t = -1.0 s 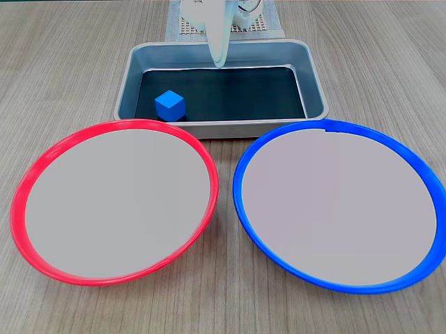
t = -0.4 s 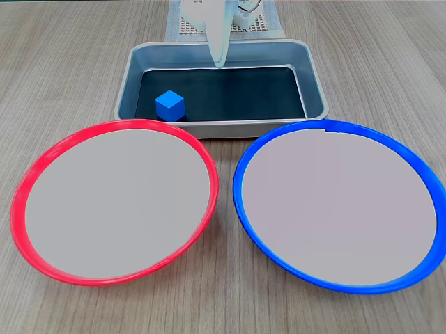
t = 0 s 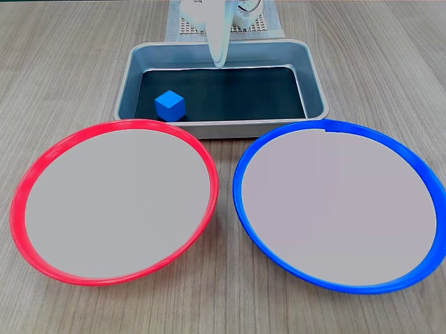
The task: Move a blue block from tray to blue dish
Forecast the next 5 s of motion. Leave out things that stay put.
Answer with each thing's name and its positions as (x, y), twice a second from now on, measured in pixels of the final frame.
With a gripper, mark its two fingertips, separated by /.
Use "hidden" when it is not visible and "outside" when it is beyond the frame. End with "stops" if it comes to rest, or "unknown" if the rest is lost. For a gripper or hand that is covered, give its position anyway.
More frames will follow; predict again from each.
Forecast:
white robot gripper: (220, 67)/(217, 61) (221, 67)/(220, 61) outside (129, 18)/(147, 20) (145, 93)/(186, 88) (142, 100)/(178, 91) (146, 110)/(180, 99) (151, 117)/(185, 105) outside outside outside

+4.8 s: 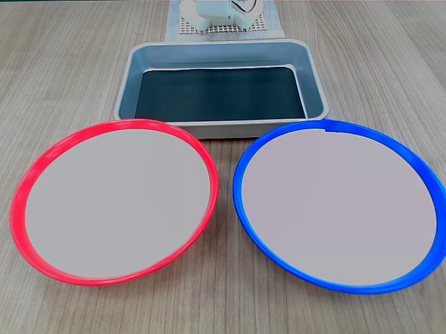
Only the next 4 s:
blue block: hidden (282, 96) (313, 166) (331, 210) stops
white robot gripper: outside (259, 129)/(300, 120) (293, 178)/(331, 179) (325, 183)/(386, 180) (341, 148)/(439, 129) outside (216, 65)/(214, 58) stops

